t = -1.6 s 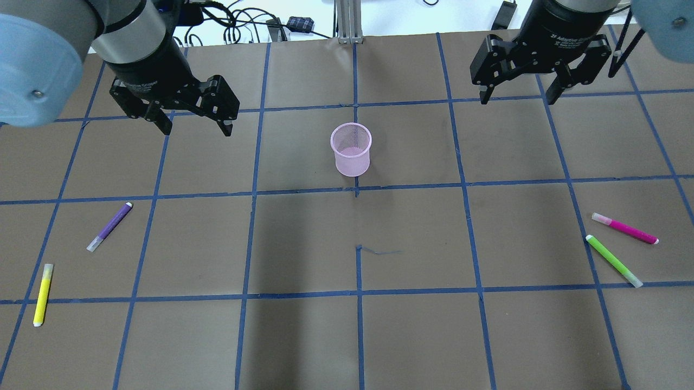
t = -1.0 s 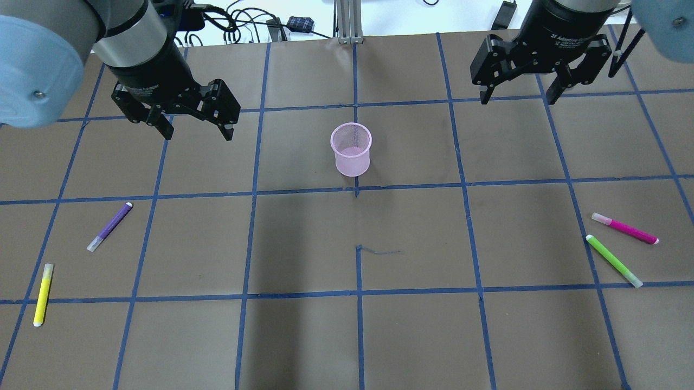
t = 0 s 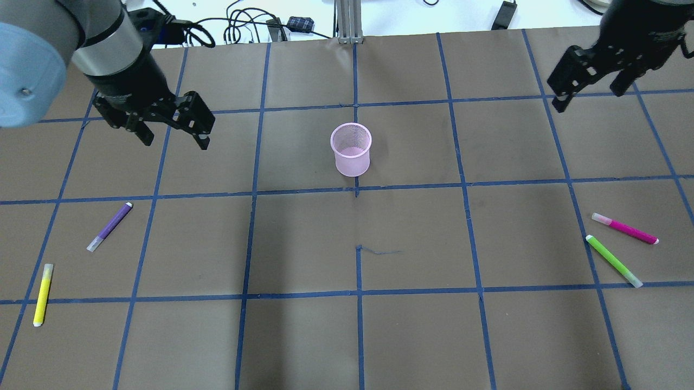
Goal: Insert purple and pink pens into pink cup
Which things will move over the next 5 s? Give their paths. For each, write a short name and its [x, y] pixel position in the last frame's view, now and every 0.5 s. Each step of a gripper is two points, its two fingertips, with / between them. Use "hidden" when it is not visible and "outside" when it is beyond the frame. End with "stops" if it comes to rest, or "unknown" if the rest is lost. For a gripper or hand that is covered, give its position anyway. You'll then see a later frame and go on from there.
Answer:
purple pen: [110, 226] [110, 226] [110, 226] [110, 226] [110, 226] [110, 226] [110, 226] [108, 223] [106, 218] [109, 213] [117, 202]
pink pen: [626, 229] [626, 229] [626, 229] [626, 229] [626, 229] [626, 229] [627, 232] [632, 208] [638, 171] [576, 136] [478, 109]
robot's left gripper: [141, 150]/[189, 155] [109, 163]/[142, 181] [107, 183]/[130, 204] [104, 194]/[126, 214] [109, 196]/[131, 216] [115, 203]/[133, 218] [118, 208]/[130, 218] [121, 210]/[125, 213] [120, 202]/[125, 205] [123, 195]/[127, 199] [129, 184]/[133, 187]
robot's right gripper: [587, 110]/[637, 91] [692, 151]/outside [693, 201]/outside [672, 230]/[674, 194] [654, 251]/[652, 215] [647, 254]/[644, 222] [644, 241]/[643, 234] [674, 221]/[674, 213] [682, 176]/[681, 168] [604, 130]/[602, 121] [497, 102]/[496, 92]

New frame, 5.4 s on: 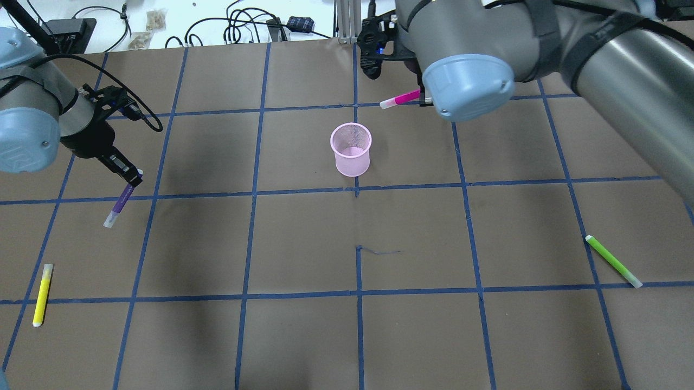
purple pen: [124, 198] [133, 195] [142, 189] [156, 176] [198, 150] [249, 118] [298, 85] [315, 87] [324, 101] [330, 103] [334, 111]
pink pen: [412, 95] [380, 124] [369, 132] [359, 144] [355, 148] stops
robot's left gripper: [134, 181]/[139, 184] [143, 177]/[147, 180] [149, 172]/[153, 176] [162, 157]/[166, 160] [196, 131]/[201, 134] [257, 89]/[262, 88] [291, 61]/[296, 60] [305, 65]/[311, 64] [314, 81]/[320, 79] [321, 85]/[328, 84] [328, 94]/[335, 94]
robot's right gripper: [430, 96]/[430, 88] [392, 123]/[392, 115] [383, 132]/[383, 125] [378, 139]/[378, 122] [404, 111]/[407, 71] [458, 88]/[484, 51] [469, 111]/[518, 93] [473, 105]/[532, 102] stops

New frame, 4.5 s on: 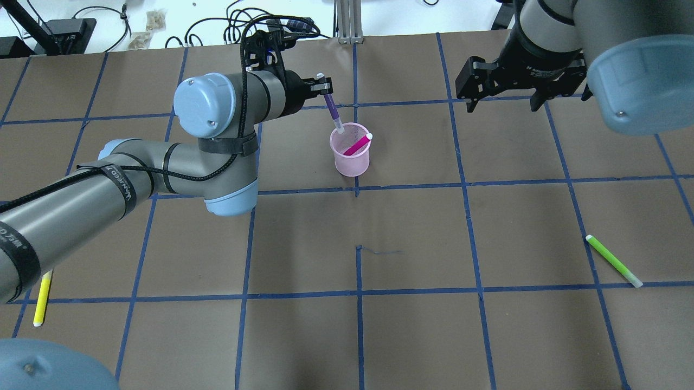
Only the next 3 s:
purple pen: [331, 103] [335, 111] [338, 120] [339, 130] [341, 135] [344, 140] [346, 144]
robot's left gripper: [322, 86]/[328, 85] [328, 95]/[335, 94] [330, 103]/[336, 102] [328, 112]/[339, 112] [311, 102]/[347, 98] [292, 89]/[332, 81] [209, 116]/[256, 113]

